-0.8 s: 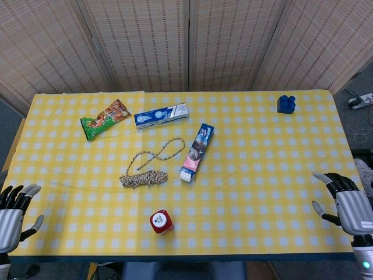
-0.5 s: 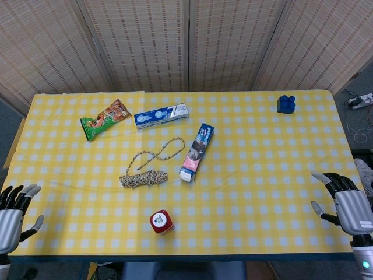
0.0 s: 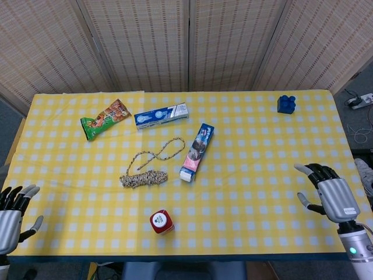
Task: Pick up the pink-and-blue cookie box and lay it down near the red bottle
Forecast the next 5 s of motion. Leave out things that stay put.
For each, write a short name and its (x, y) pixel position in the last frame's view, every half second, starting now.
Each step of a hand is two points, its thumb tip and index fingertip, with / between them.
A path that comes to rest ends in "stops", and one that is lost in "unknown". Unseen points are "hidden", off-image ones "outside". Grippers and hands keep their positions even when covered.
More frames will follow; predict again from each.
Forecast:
pink-and-blue cookie box: (197, 152) (197, 152) (197, 152) (197, 152) (197, 152) (198, 153) (204, 160) (205, 169) stops
left robot hand: (42, 216)/(39, 188) (39, 218)/(36, 190) (36, 220)/(32, 191) (30, 221)/(25, 193) (24, 223)/(19, 195) (23, 224)/(17, 196) (24, 223)/(19, 195) (27, 222)/(22, 195) (28, 222)/(23, 194) stops
right robot hand: (298, 194)/(294, 166) (253, 177)/(243, 154) (214, 162)/(200, 144) (195, 158)/(184, 140) (192, 156)/(178, 138) (194, 157)/(182, 137) (207, 162)/(195, 142) (222, 173)/(205, 152) (233, 176)/(215, 150) (233, 176)/(220, 152) (232, 174)/(222, 154)

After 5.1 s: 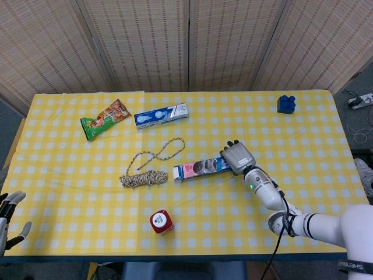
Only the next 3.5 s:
pink-and-blue cookie box: (203, 167) (189, 158) (193, 143) (198, 139) (186, 158) (183, 184) (190, 184) (192, 186)
left robot hand: (30, 222)/(26, 194) (29, 222)/(24, 194) (29, 222)/(24, 194) (31, 221)/(26, 193) (32, 221)/(27, 193) (33, 221)/(28, 193) (34, 221)/(30, 192) (37, 218)/(34, 190)
right robot hand: (232, 173)/(221, 154) (209, 160)/(198, 142) (210, 148)/(200, 128) (217, 145)/(208, 125) (207, 163)/(197, 144) (205, 184)/(194, 163) (222, 182)/(207, 148) (258, 174)/(249, 142)

